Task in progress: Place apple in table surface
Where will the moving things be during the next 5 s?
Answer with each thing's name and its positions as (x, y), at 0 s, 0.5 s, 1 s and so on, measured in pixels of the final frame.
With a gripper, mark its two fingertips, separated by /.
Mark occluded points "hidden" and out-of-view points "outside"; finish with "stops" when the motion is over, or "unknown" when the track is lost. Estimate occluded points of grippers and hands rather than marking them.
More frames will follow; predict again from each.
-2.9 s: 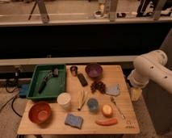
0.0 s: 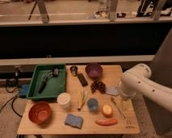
red and yellow apple: (107, 111) (107, 111) (107, 111) (107, 111) (107, 111) (107, 112) (107, 113) (108, 114) (108, 116) stops
orange carrot: (107, 122) (107, 122) (107, 122) (107, 122) (107, 122) (107, 123) (107, 125) (108, 126) (108, 127) stops
robot gripper: (124, 108)/(123, 104) (122, 110)/(120, 105) (120, 112)/(117, 105) (118, 114)/(114, 106) (116, 116)/(112, 107) (116, 116)/(111, 107) stops

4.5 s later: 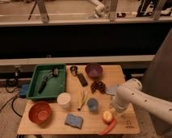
red and yellow apple: (108, 117) (108, 117) (108, 117) (108, 117) (98, 117) (88, 117) stops
robot gripper: (116, 116)/(110, 108) (116, 116)/(111, 109) (115, 117)/(111, 110) (115, 118)/(111, 111) (117, 121)/(109, 110) (120, 124)/(105, 107) (117, 124)/(101, 106) (114, 124)/(98, 105) (111, 124)/(94, 106) (108, 126)/(89, 107) (105, 128)/(84, 109)

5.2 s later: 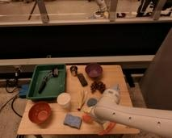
red and yellow apple: (88, 117) (87, 117) (87, 117) (87, 117) (89, 116) (90, 113) (92, 107) (95, 101) (96, 99) (97, 98) (102, 98)
robot gripper: (104, 128)/(83, 110) (102, 126)/(81, 109) (99, 124)/(80, 109) (97, 123)/(80, 109) (94, 122)/(82, 111) (94, 118)/(84, 108) (97, 113)/(87, 103) (99, 107)/(89, 98) (101, 105)/(91, 96) (103, 104)/(92, 95) (107, 104)/(96, 95)

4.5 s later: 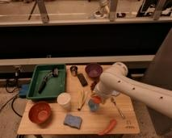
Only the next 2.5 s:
red and yellow apple: (97, 98) (102, 98) (102, 102) (102, 107) (104, 110) (107, 111)
robot gripper: (103, 104)/(92, 95) (107, 104)/(96, 95) (108, 107)/(97, 98) (108, 112)/(97, 103) (110, 115)/(99, 106) (113, 117)/(102, 108)

